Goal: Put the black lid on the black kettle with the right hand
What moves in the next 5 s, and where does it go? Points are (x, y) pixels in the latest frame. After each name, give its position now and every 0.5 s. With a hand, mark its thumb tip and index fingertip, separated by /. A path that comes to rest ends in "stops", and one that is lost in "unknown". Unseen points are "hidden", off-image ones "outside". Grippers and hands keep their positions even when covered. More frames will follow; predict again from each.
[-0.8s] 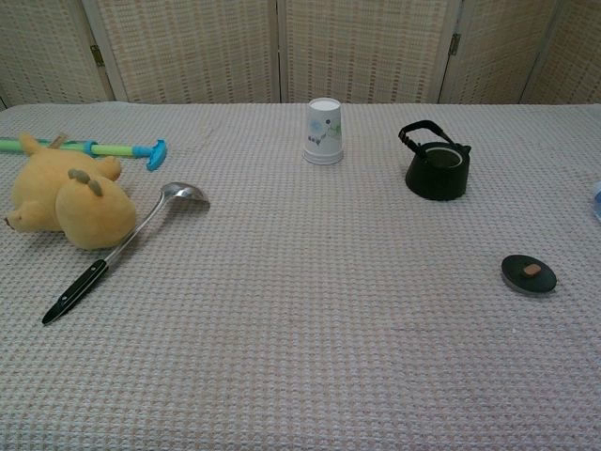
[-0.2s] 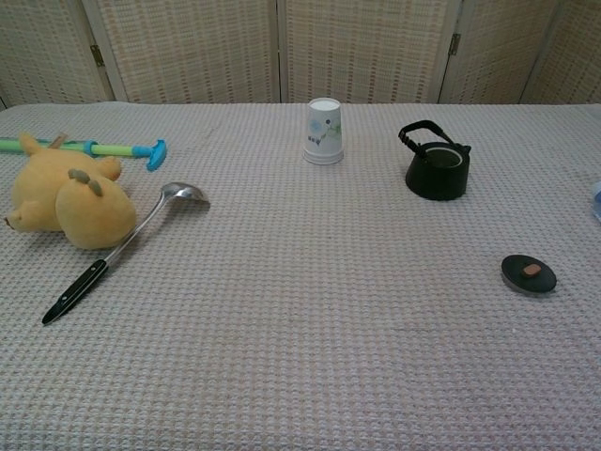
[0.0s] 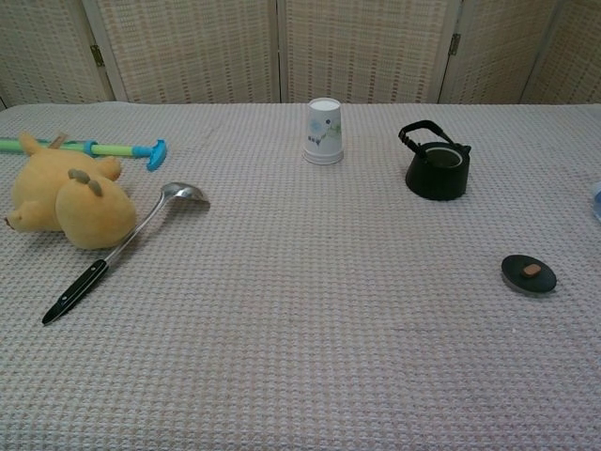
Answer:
black kettle lid with brown knob: (529, 274) (529, 274) (529, 274) (529, 274) (528, 274) (527, 268) (510, 195) (478, 156) (449, 146) (439, 149) (442, 153)
right robot hand: outside (596, 254)/(542, 190) (573, 280)/(519, 221) (554, 294)/(503, 239) (544, 296)/(500, 251) (538, 291)/(505, 252) (515, 214)/(493, 182) (481, 172)/(466, 144) (451, 159)/(437, 137) (445, 157)/(425, 127) (461, 157)/(436, 123)

